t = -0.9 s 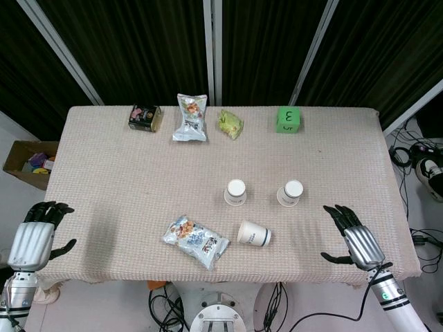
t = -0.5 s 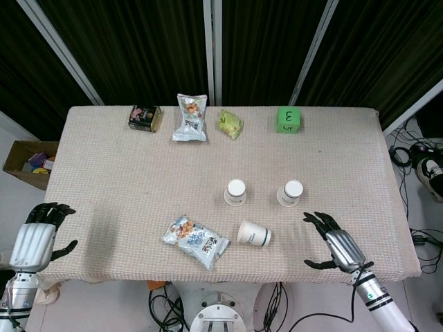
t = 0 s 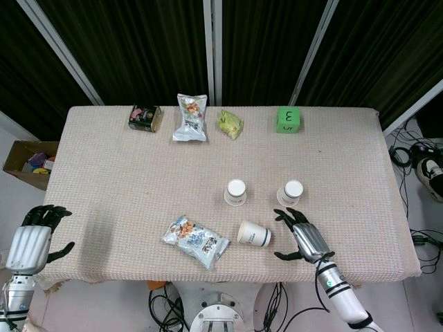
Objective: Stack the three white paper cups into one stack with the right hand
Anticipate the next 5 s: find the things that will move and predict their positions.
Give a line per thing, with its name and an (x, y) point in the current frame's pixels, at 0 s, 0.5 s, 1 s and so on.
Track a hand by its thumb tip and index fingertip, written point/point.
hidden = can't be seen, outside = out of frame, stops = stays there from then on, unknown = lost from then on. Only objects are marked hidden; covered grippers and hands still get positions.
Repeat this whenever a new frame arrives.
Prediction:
white paper cup: (253, 234) (253, 234) (257, 222) (253, 190) (246, 184) (239, 185) (235, 191) stops
white paper cup: (290, 193) (290, 193) (290, 193) (290, 193) (290, 193) (290, 193) (290, 193) (290, 193) (290, 193) (287, 190) (257, 181)
left robot hand: (74, 243)/(72, 214) (70, 244)/(67, 215) (68, 245)/(65, 216) (69, 248)/(65, 219) (67, 249)/(63, 221) (66, 250)/(62, 222) (65, 250)/(60, 221) (74, 246)/(71, 218) (71, 249)/(67, 220) stops
right robot hand: (274, 253)/(275, 219) (253, 249)/(252, 219) (261, 234)/(253, 209) (258, 197)/(245, 184) (251, 191)/(233, 182) (249, 189)/(221, 182) (253, 192)/(227, 170) (299, 205)/(285, 164) (299, 210)/(289, 174) (291, 199)/(285, 175) (260, 190)/(252, 167)

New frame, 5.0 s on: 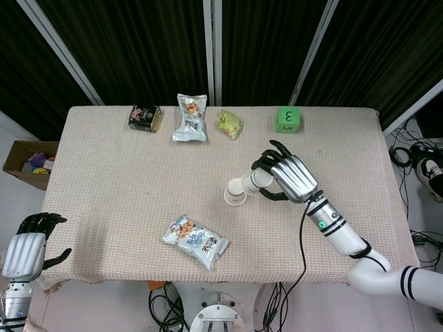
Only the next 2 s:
white paper cup: (257, 181) (238, 183) (237, 189) stops
right robot hand: (260, 190)/(252, 167) (242, 190)/(232, 170) (244, 194)/(232, 172) (275, 199)/(263, 162) (344, 210)/(351, 167)

